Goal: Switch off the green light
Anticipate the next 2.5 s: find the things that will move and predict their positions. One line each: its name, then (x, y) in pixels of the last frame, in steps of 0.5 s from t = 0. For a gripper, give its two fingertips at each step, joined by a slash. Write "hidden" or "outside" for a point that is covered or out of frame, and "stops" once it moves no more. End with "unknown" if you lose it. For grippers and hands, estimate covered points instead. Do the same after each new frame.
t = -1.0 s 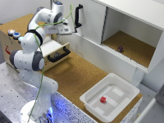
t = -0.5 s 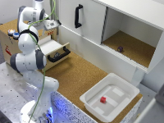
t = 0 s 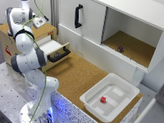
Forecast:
robot gripper: (29, 35)/(30, 35) (27, 35)/(28, 35) (26, 36)/(27, 35) (24, 37)/(25, 36) (22, 37)/(23, 37) (23, 35)/(24, 35)

